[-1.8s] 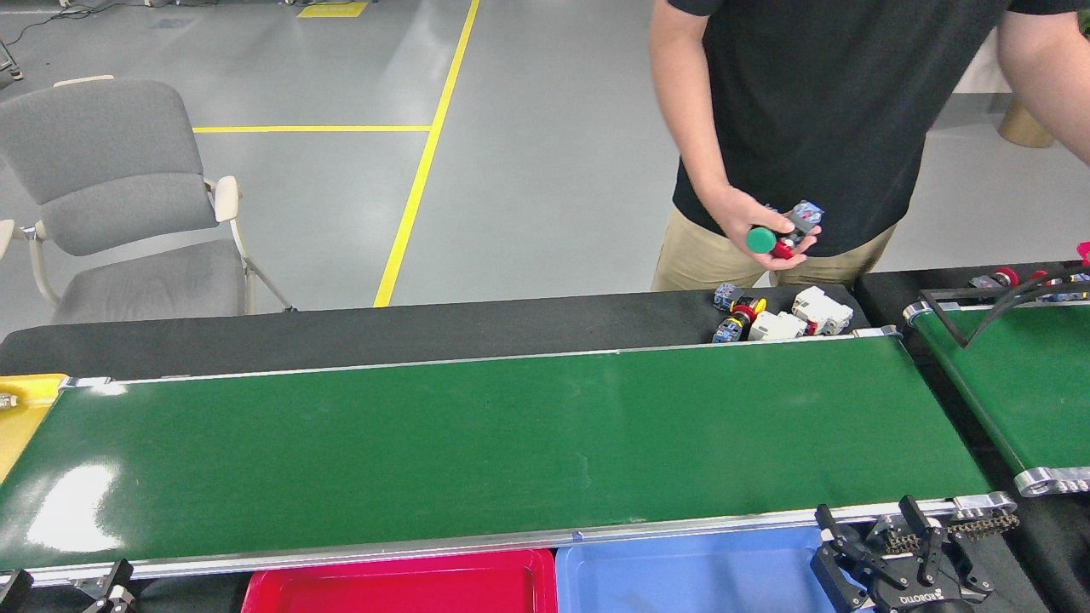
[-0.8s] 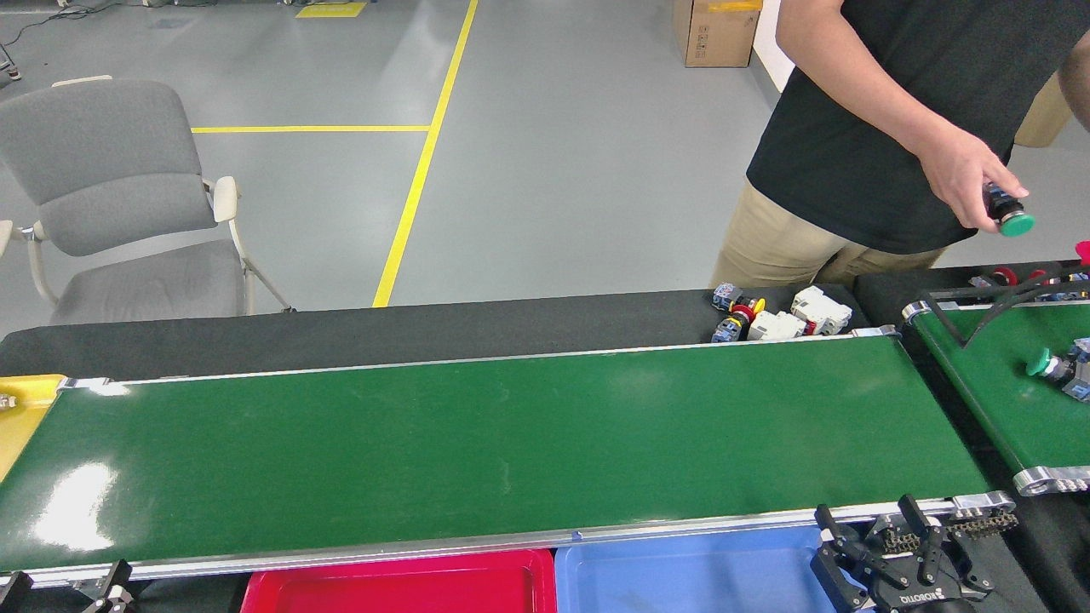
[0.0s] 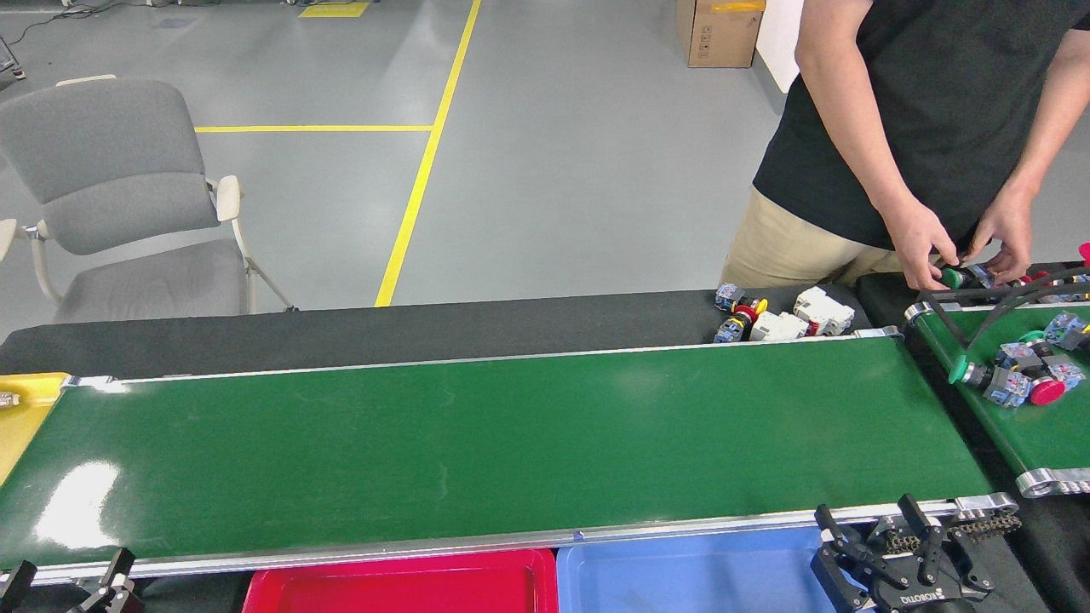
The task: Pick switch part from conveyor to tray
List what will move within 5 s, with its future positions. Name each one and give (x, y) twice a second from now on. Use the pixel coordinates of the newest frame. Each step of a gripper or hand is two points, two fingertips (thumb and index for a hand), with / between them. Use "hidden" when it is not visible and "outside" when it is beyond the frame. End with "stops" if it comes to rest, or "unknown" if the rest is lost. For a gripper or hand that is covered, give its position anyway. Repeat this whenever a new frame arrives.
green push-button switch: (991, 380) (923, 430) (887, 441) (858, 448) (831, 447) (778, 431) (705, 441) hidden hidden hidden hidden
red push-button switch: (1030, 373) (967, 386) (898, 410) (869, 414) (845, 422) (803, 414) (723, 414) (520, 562) (466, 597) stops
green push-button switch: (1056, 334) (1007, 364) (983, 371) (911, 416) (888, 423) (839, 401) (806, 399) (773, 400) (723, 398) (685, 399) (658, 401)
red push-button switch: (1083, 341) (1038, 344) (1019, 354) (1015, 376) (935, 434) (888, 443) (849, 441) (814, 444) (762, 441) (724, 441) (692, 444)
green push-button switch: (966, 276) (970, 282) hidden hidden (981, 269) (1077, 374) (1050, 388) (959, 421) (894, 424) (858, 425) (831, 430)
red push-button switch: (1008, 279) hidden hidden hidden (1034, 269) hidden (1073, 364) (1040, 390) (947, 410) (893, 421) (865, 426)
green push-button switch: hidden hidden hidden hidden (1027, 238) hidden (1087, 397) (1062, 383) (1011, 386) (953, 414) (914, 432)
red push-button switch: (1056, 283) hidden hidden hidden hidden hidden hidden (1083, 370) (1041, 372) (990, 409) (953, 436)
white circuit breaker: (823, 310) (824, 312) (828, 313) (836, 315) (852, 320) (858, 323) (855, 322) (900, 297) (1033, 330) (1070, 361) (1052, 376)
white circuit breaker: (778, 329) (780, 329) (783, 330) (792, 332) (806, 336) (812, 339) (809, 337) (813, 339) (798, 334) (799, 334) (809, 336)
yellow push-button switch: (737, 324) (739, 324) (743, 325) (749, 327) (765, 330) (771, 332) (767, 331) (770, 332) (756, 328) (757, 329) (767, 331)
red push-button switch: (734, 301) (736, 301) (739, 303) (746, 305) (761, 308) (768, 312) (764, 310) (768, 311) (753, 308) (754, 309) (765, 311)
hand (as seen in the image) on the left: (955, 262)/(942, 288) (972, 283)/(942, 293) (963, 279)/(938, 295) (973, 293)/(935, 301) (1006, 240)/(992, 275) (1085, 288)/(1068, 316) (896, 250)/(879, 276) (920, 264)/(883, 292) (1040, 260)/(1020, 292) (888, 279)/(872, 304) (783, 305)/(769, 333)
hand (as seen in the image) on the right: (967, 255)/(991, 276) (1003, 281)/(1040, 289) (983, 274)/(1027, 286) (986, 274)/(1027, 296) (1022, 228)/(1044, 255) outside (1071, 298)/(1087, 306) (1069, 303)/(1087, 306) outside (1042, 295)/(1073, 296) (1047, 299)/(1078, 297)
robot's left gripper: (32, 566)/(123, 555) (34, 565)/(124, 555) (36, 567)/(127, 557) (48, 567)/(136, 559) (68, 551)/(153, 545) (76, 539)/(160, 535) (77, 539)/(161, 535) (83, 531)/(166, 528) (74, 539)/(158, 535) stops
robot's right gripper: (904, 503)/(826, 511) (899, 505)/(821, 514) (898, 501)/(822, 509) (918, 469)/(844, 474) (896, 455)/(825, 460) (796, 426)/(773, 430) (725, 417)/(722, 418) (498, 550)/outside (738, 533)/(674, 566) (830, 506)/(753, 510) (709, 436)/(648, 449)

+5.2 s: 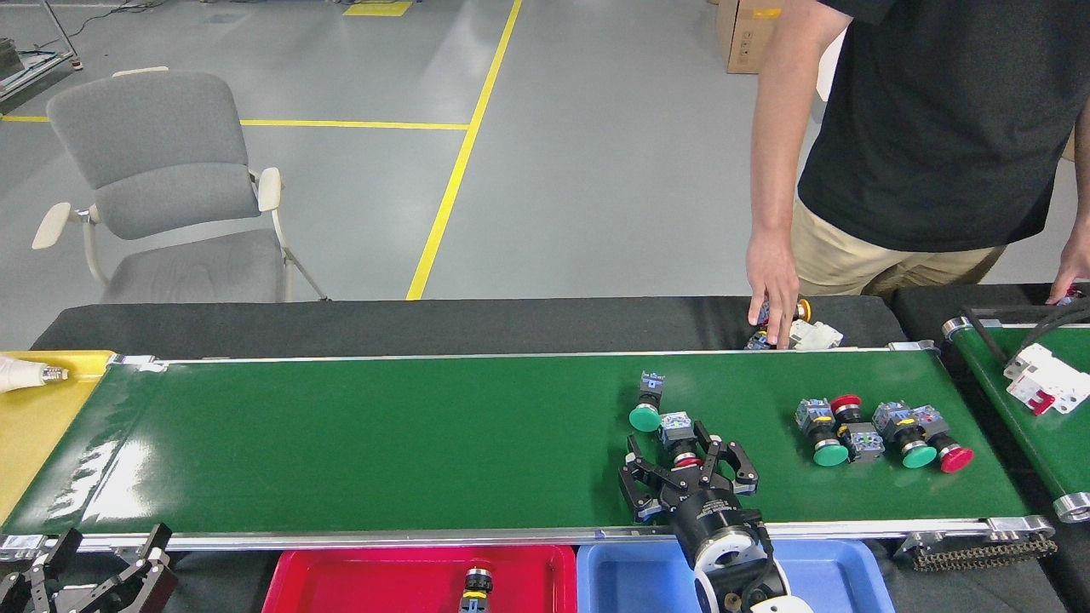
red push-button switch: (475, 593) (471, 594) (454, 594) (428, 599) (433, 598) (436, 596) (464, 589) (494, 587) (479, 596) (464, 601) (442, 604)
green push-button switch: (647, 402) (600, 402) (555, 403) (483, 407) (453, 409) (425, 411) (449, 432) (443, 597) (418, 604) (400, 609) hidden
red push-button switch: (680, 444) (559, 521) hidden hidden hidden hidden hidden hidden hidden hidden hidden
green push-button switch: (821, 431) (775, 431) (728, 430) (653, 423) (623, 426) (588, 425) (584, 409) (589, 392) (538, 393) (480, 395) (406, 406)
red push-button switch: (855, 427) (809, 426) (762, 424) (687, 416) (657, 419) (623, 423) (622, 426) (623, 440) (512, 551) hidden hidden
green push-button switch: (904, 434) (857, 433) (809, 430) (733, 418) (703, 421) (671, 422) (673, 408) (676, 405) (631, 405) (573, 404) (501, 408)
red push-button switch: (942, 439) (893, 437) (845, 434) (767, 420) (736, 425) (704, 427) (711, 426) (712, 430) (672, 426) (613, 423) (540, 424)
white circuit breaker: (1047, 380) (1018, 390) (948, 407) (864, 388) (836, 394) (806, 399) (811, 417) (818, 434) (764, 429) (703, 421) (629, 416)
white circuit breaker: (812, 337) (807, 336) (796, 334) (751, 322) (756, 324) (769, 322) (845, 313) hidden hidden (1088, 361) (1011, 340)
green push-button switch: hidden (1083, 237) (1067, 362) (961, 356) (925, 363) (867, 366) (879, 387) (895, 410) (843, 402) (781, 392) (704, 382)
red push-button switch: hidden hidden (1073, 333) (985, 320) (976, 340) (960, 362) (936, 414) (947, 442) (890, 434) (826, 422) (748, 408)
yellow push-button switch: (770, 332) (753, 331) (789, 287) (925, 188) (1023, 250) (1075, 369) (1080, 403) (1077, 442) (977, 466) (906, 451) (825, 432)
red push-button switch: (768, 312) (748, 314) (746, 291) (914, 182) (1056, 208) hidden hidden hidden hidden (1049, 378) (978, 365)
hand (as seen in the image) on the left: (794, 313)/(782, 346) (781, 320)/(761, 340) (781, 286)/(761, 299) (923, 168)/(913, 209) (985, 213)/(960, 244) (858, 258)/(832, 271) (874, 293)/(817, 322) outside (807, 242)/(785, 252) (784, 226)/(769, 236) (675, 205)/(668, 217)
hand (as seen in the image) on the right: (1049, 301)/(1081, 298) (1066, 240)/(1086, 253) outside (935, 172)/(921, 205) (1041, 202)/(1074, 216) (1056, 217)/(1071, 228) (981, 247)/(990, 265) (1061, 279)/(1064, 297) (1019, 288)/(1025, 300) (944, 256)/(946, 271) (864, 234)/(867, 250)
robot's left gripper: (80, 533)/(163, 529) (143, 474)/(222, 482) (335, 417)/(398, 456) (372, 424)/(427, 459) (387, 409)/(438, 440) (412, 408)/(427, 415) (467, 419)/(476, 427) (401, 528)/(449, 585) (136, 511)/(212, 526) (241, 497)/(311, 523) (294, 448)/(363, 458)
robot's right gripper: (673, 428)/(657, 432) (586, 470)/(563, 486) (552, 513)/(499, 578) (792, 516)/(720, 524) (678, 447)/(611, 468) (656, 438)/(589, 459) (661, 418)/(601, 434) (632, 414)/(628, 415) (547, 505)/(483, 558) (618, 500)/(546, 540) (774, 477)/(697, 480)

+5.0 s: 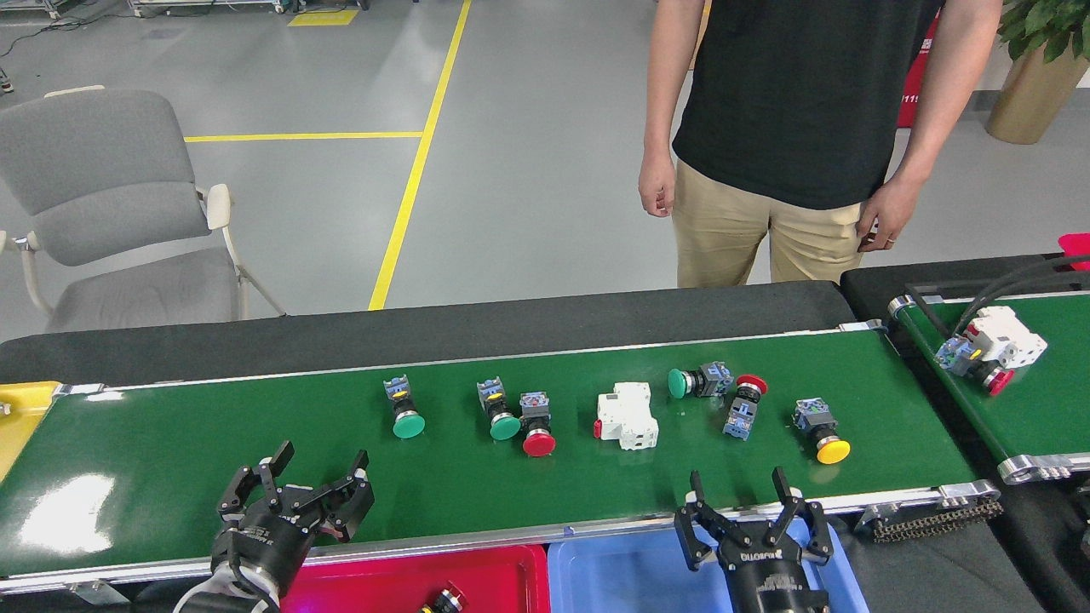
red push-button switch: (441, 604) (443, 603) (444, 601) (451, 599) (454, 599) (450, 603) (452, 601) (450, 600) (436, 600) (422, 597) (417, 602)
green push-button switch: (402, 407) (369, 407) (335, 409) (315, 414) (383, 588) (392, 606) (395, 604) (394, 604) (381, 607) stops
green push-button switch: (497, 409) (462, 410) (427, 412) (392, 415) (377, 412) (336, 415) (302, 414) (262, 416) (204, 427) (143, 428) (42, 439)
red push-button switch: (536, 424) (501, 426) (464, 427) (429, 431) (412, 429) (370, 433) (335, 432) (293, 433) (234, 439) (191, 438) (208, 475)
white circuit breaker: (625, 415) (590, 417) (553, 420) (518, 424) (501, 426) (458, 429) (423, 429) (384, 429) (331, 438) (295, 441) (254, 448)
white circuit breaker: (1007, 339) (989, 354) (965, 364) (921, 378) (921, 402) (883, 402) (849, 405) (809, 404) (755, 400) (717, 400) (674, 403)
green push-button switch: (700, 381) (667, 383) (633, 386) (601, 390) (587, 393) (547, 395) (514, 395) (474, 396) (422, 402) (384, 405) (336, 413)
red push-button switch: (744, 407) (710, 409) (685, 402) (508, 554) (507, 610) (506, 611) (508, 609) (506, 609) (494, 611) hidden hidden
yellow push-button switch: (821, 431) (786, 433) (754, 436) (719, 441) (703, 451) (661, 453) (623, 454) (577, 467) (502, 544) (475, 604) (467, 608)
red push-button switch: (974, 364) (873, 424) (840, 427) (807, 433) (795, 444) (753, 445) (716, 448) (673, 448) (621, 446) (582, 447) (534, 454)
hand (as seen in the image) on the right: (860, 233)/(863, 249) (857, 241)/(864, 256) (931, 260)/(988, 270) (937, 269)/(997, 281) (963, 276)/(1035, 295) (960, 273)/(1031, 293) (965, 276)/(1036, 297) (962, 275)/(1030, 295) (937, 265)/(1002, 284) (927, 263)/(993, 281) (917, 259)/(982, 276)
robot's left gripper: (294, 447)/(363, 457) (318, 426)/(383, 435) (319, 411)/(372, 414) (322, 414)/(323, 414) (356, 579)/outside (182, 561)/(264, 565) (224, 472)/(296, 483) (241, 448)/(309, 452) (188, 445)/(256, 440) (182, 435)/(201, 431) (197, 449)/(220, 449)
robot's right gripper: (774, 473)/(698, 476) (746, 403)/(686, 403) (691, 393)/(685, 393) (541, 505)/(483, 565) (699, 504)/(629, 534) (819, 525)/(740, 530) (656, 450)/(588, 467) (597, 446)/(589, 448) (494, 538)/(470, 581) (507, 502)/(470, 582) (800, 524)/(725, 531)

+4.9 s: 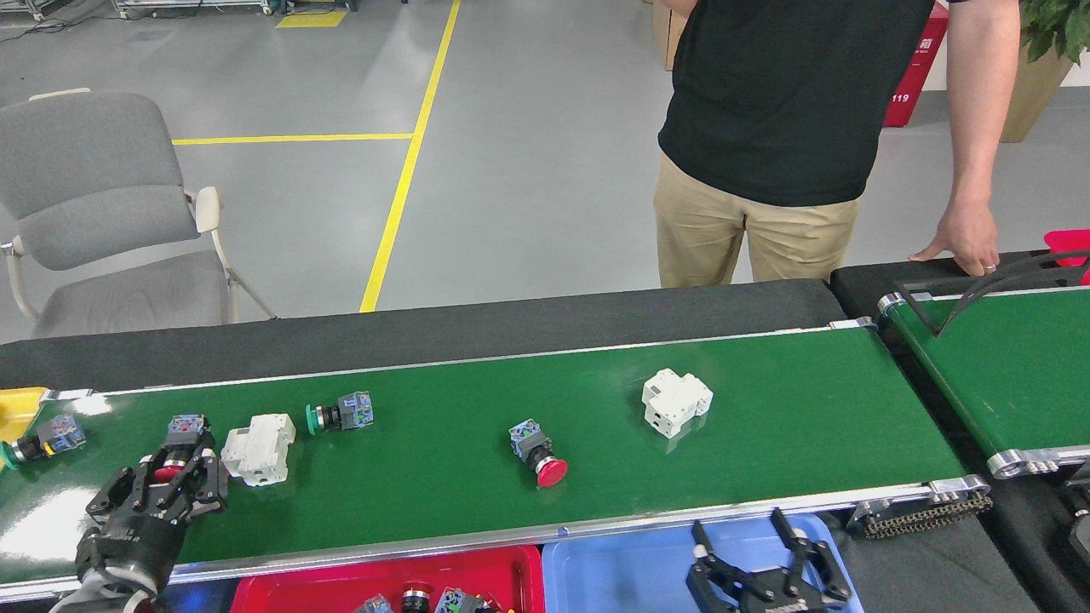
red push-button switch: (414, 603) (428, 601) (441, 598) (446, 594) (449, 593) (436, 595) (417, 600) (412, 603) (407, 607) (409, 607) (423, 604)
green push-button switch: (371, 610) (385, 608) (392, 611) (397, 611) (401, 610) (388, 611) hidden hidden hidden hidden hidden
green push-button switch: (43, 441) (37, 429) (16, 429) (27, 421) (33, 416) (15, 426) hidden hidden hidden hidden hidden
red push-button switch: (179, 448) (324, 583) (353, 594) (361, 587) (364, 583) (351, 589) (330, 602) (327, 608) (322, 611) (322, 610) (336, 605)
white circuit breaker: (257, 450) (241, 444) (224, 436) (197, 429) (172, 422) (133, 421) (86, 435) (287, 507) (539, 548) (641, 588) (649, 591)
white circuit breaker: (676, 402) (664, 409) (644, 412) (620, 407) (589, 397) (563, 380) (698, 443) (743, 534) (748, 572) (750, 575) (765, 580)
green push-button switch: (339, 414) (325, 410) (307, 405) (279, 400) (250, 397) (198, 406) (155, 420) (125, 434) (79, 447) (40, 451) (28, 439)
yellow push-button switch: (465, 608) (477, 606) (490, 603) (497, 599) (500, 597) (487, 599) (467, 604) (461, 608) (457, 611) (458, 611) (470, 609)
red push-button switch: (538, 453) (519, 456) (496, 456) (461, 455) (426, 452) (374, 458) (306, 474) (255, 485) (202, 497) (162, 502) (145, 489)
hand (as seen in the image) on the right: (911, 257)/(976, 274) (939, 266)/(1006, 285) (963, 276)/(1035, 296) (974, 279)/(1047, 301) (980, 282)/(1052, 303) (953, 272)/(1021, 292) (916, 258)/(979, 275) (904, 253)/(969, 270) (895, 251)/(961, 268) (898, 251)/(962, 269) (887, 244)/(938, 260)
robot's left gripper: (180, 442)/(201, 439) (299, 558)/(358, 601) (174, 527)/(253, 535) (110, 476)/(189, 474) (140, 441)/(210, 436) (131, 436)/(153, 431) (74, 464)/(92, 459) (288, 539)/(303, 546) (515, 564)/(529, 580) (539, 534)/(601, 592) (94, 536)/(184, 527)
robot's right gripper: (761, 511)/(689, 525) (809, 499)/(733, 505) (668, 423)/(605, 450) (651, 400)/(591, 425) (608, 381)/(569, 397) (562, 370)/(557, 372) (700, 397)/(689, 401) (804, 529)/(732, 548) (892, 506)/(811, 514) (926, 515)/(843, 520) (908, 525)/(829, 534)

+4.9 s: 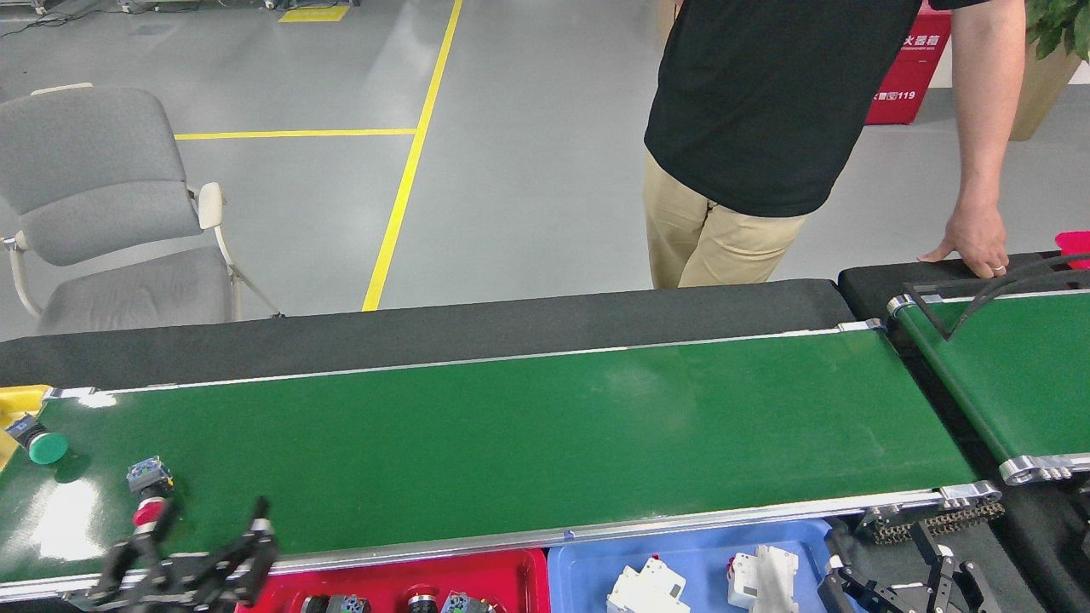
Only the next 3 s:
red push-button switch: (421, 604) (429, 603) (418, 604) (407, 606) (423, 604) (434, 601) (443, 598)
red push-button switch: (334, 606) (340, 603) (331, 608) (320, 611) (336, 606) (349, 600) (356, 594)
white circuit breaker: (763, 579) (769, 582) (756, 579) (744, 574) (760, 581) (775, 584) (789, 586)
green push-button switch: (36, 439) (9, 439) hidden hidden hidden (7, 456) (5, 436)
red push-button switch: (152, 490) (126, 486) (68, 500) (28, 513) (196, 538) hidden hidden
hand (as seen in the image) on the left: outside outside outside (303, 233)/(295, 243) outside (20, 450)/(3, 453) (9, 402)/(3, 429)
hand (as seen in the image) on the right: (920, 259)/(986, 278) (800, 209)/(810, 217) (661, 246)/(674, 255) (548, 228)/(557, 237) (453, 194)/(461, 201) (445, 187)/(452, 196) (460, 204)/(468, 211)
robot's left gripper: (188, 502)/(272, 501) (68, 549)/(156, 539) (27, 506)/(110, 490) (29, 502)/(51, 495) (177, 509)/(229, 525) (253, 528)/(311, 563) (69, 542)/(154, 537)
robot's right gripper: (918, 529)/(837, 535) (876, 529)/(800, 542) (869, 530)/(794, 545) (852, 528)/(779, 545) (846, 527)/(774, 544) (832, 511)/(761, 525) (829, 542)/(757, 554)

